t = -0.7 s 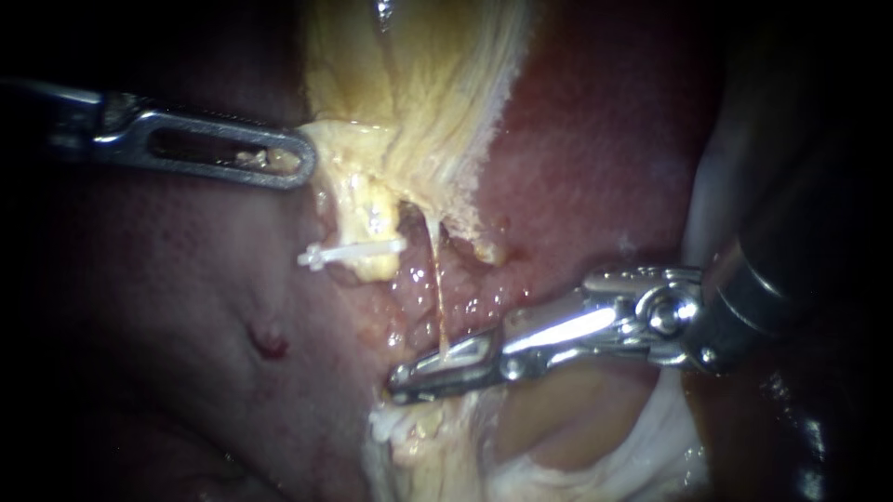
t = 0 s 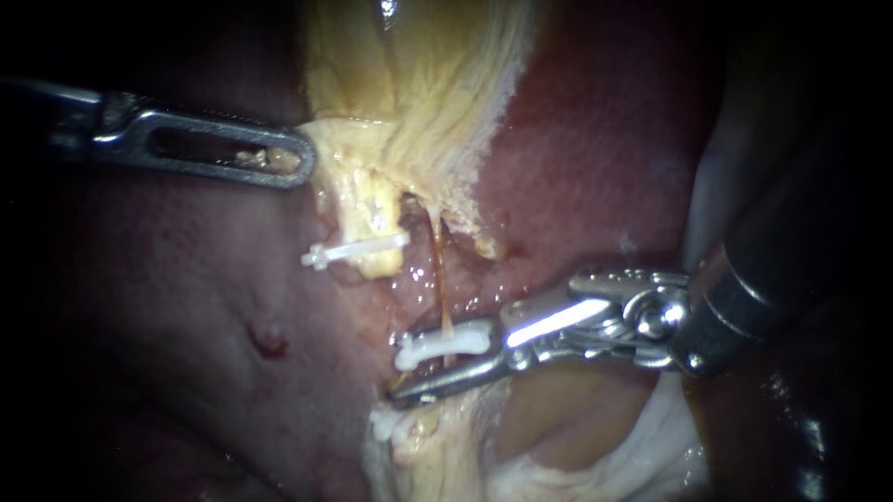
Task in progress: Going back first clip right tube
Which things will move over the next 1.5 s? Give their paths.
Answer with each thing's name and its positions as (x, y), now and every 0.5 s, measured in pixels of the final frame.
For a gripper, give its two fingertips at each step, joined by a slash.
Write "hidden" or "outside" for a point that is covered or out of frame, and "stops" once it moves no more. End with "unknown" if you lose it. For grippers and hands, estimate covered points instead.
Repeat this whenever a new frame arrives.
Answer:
white surgical clip: (442, 346) (443, 336) (444, 336) (462, 337)
white surgical clip: (354, 250) (354, 250) (354, 250) (406, 275)
yellowish gallbladder with duct stump: (407, 107) (407, 107) (407, 107) (428, 113)
left gripper: (314, 163)/(310, 155) (313, 163)/(309, 155) (313, 163)/(308, 155) (379, 192)/(375, 183)
right gripper: (396, 340)/(388, 400) (439, 294)/(433, 368) (530, 243)/(530, 328) (551, 237)/(553, 323)

